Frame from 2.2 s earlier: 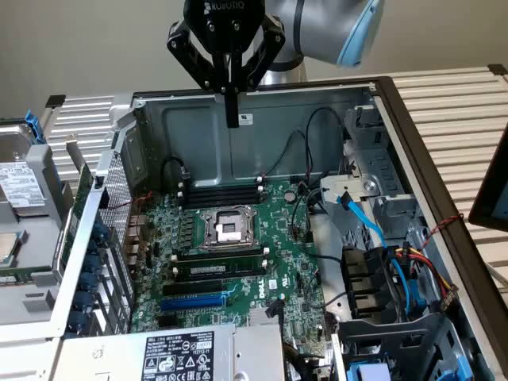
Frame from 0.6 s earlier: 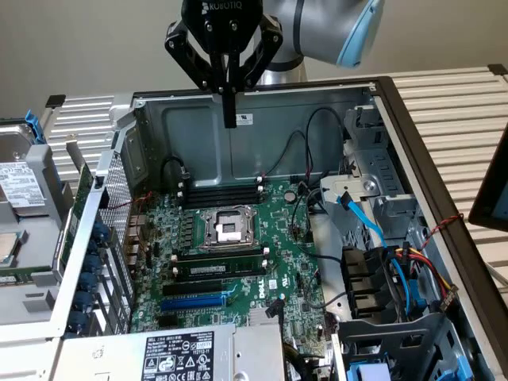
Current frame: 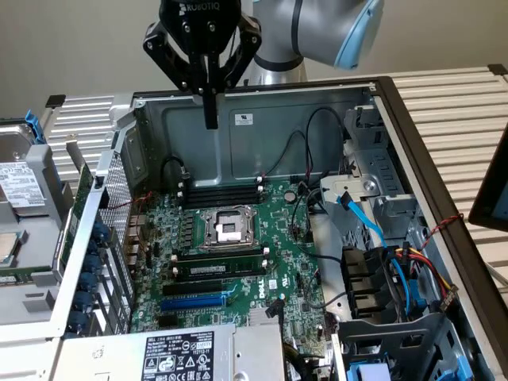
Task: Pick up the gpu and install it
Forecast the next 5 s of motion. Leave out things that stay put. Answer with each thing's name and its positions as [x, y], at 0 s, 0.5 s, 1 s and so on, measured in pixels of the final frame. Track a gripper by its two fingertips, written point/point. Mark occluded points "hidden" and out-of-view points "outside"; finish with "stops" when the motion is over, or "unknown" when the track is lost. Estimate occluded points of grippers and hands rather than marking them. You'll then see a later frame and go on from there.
gripper: [232, 136]/[231, 136] [210, 139]/[210, 139] [188, 141]/[187, 141] [166, 143]/[165, 143] [143, 145]/[142, 146] [120, 148]/[119, 148] [98, 150]/[97, 150] [75, 152]/[74, 152] [56, 153]/[55, 153] [39, 153]/[38, 153] [24, 159]/[23, 159]

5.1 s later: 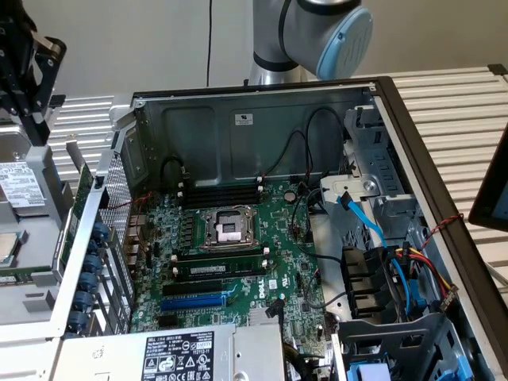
gripper: [23, 161]/[23, 161] [23, 166]/[23, 166] [24, 165]/[23, 165] [24, 165]/[23, 165] [24, 165]/[23, 165] [23, 165]/[23, 165] [21, 164]/[21, 164] [19, 165]/[18, 165] [17, 167]/[17, 167] [18, 172]/[17, 172] [26, 175]/[11, 177]

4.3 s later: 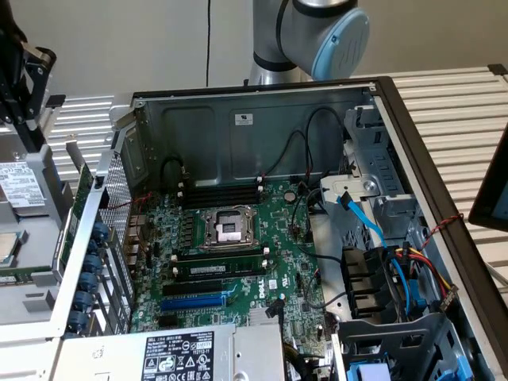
gripper: [17, 170]/[17, 170] [22, 174]/[15, 175] [30, 177]/[6, 180] [28, 181]/outside [28, 184]/outside [26, 189]/outside [29, 196]/[2, 201] [32, 204]/[5, 208] [34, 212]/[8, 215] [37, 216]/[10, 220] [39, 217]/[13, 220]

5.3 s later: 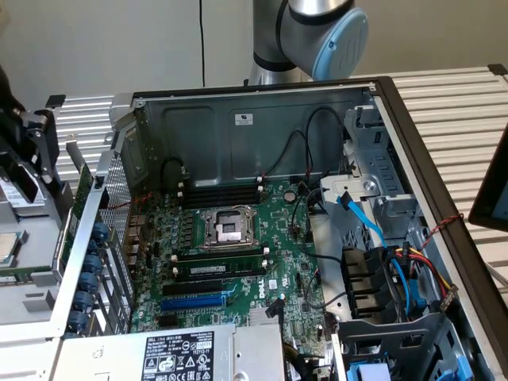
gripper: [39, 218]/[13, 221] [42, 224]/[16, 227] [48, 231]/[22, 233] [51, 237]/[26, 240] [53, 245]/[28, 247] [58, 248]/[33, 251] [60, 252]/[35, 254] [65, 256]/[37, 258] [70, 256]/[40, 259] [73, 258]/[43, 261] [74, 258]/[44, 261]

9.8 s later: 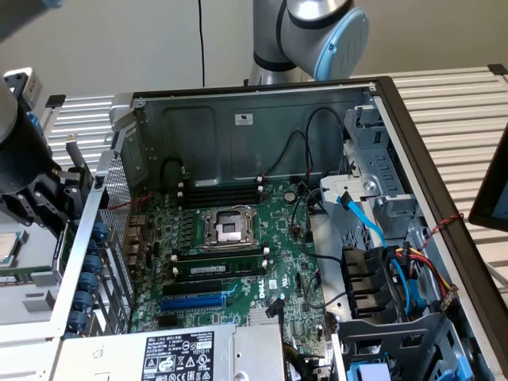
green graphics card: [73, 220] [73, 220] [73, 220] [73, 220] [72, 219] [69, 212] [64, 201] [58, 186] [53, 172] [47, 157] [41, 147]
gripper: [73, 261]/[50, 264] [74, 261]/[51, 264] [73, 261]/[50, 264] [70, 262]/[55, 264] [68, 263]/[55, 264] [64, 254]/[51, 256] [57, 239]/[43, 241] [50, 224]/[36, 226] [42, 208]/[28, 210] [34, 192]/[19, 194] [25, 182]/[11, 184]

